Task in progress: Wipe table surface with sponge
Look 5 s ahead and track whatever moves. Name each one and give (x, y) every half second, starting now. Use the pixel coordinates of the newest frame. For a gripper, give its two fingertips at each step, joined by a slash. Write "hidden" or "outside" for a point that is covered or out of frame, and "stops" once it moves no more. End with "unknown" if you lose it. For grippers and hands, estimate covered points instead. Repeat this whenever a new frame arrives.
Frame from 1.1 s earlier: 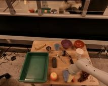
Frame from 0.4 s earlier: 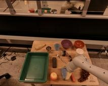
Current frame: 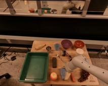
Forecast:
blue sponge: (63, 74) (63, 76) (65, 77) (66, 75) (65, 73) (63, 73) (64, 75) (65, 76) (66, 75) (65, 74) (65, 74)
robot's right gripper: (63, 73)/(62, 68) (63, 75)/(62, 70) (65, 77)/(64, 72) (67, 75)/(66, 70) (65, 73)/(64, 68) (63, 72)/(62, 68) (64, 75)/(63, 70) (65, 76)/(64, 71) (66, 74)/(65, 70) (65, 73)/(64, 69) (65, 73)/(64, 68)

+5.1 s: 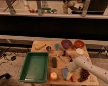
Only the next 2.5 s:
blue sponge: (65, 73) (65, 73) (65, 72) stops
robot's right gripper: (65, 73)/(64, 68) (66, 76)/(64, 65) stops

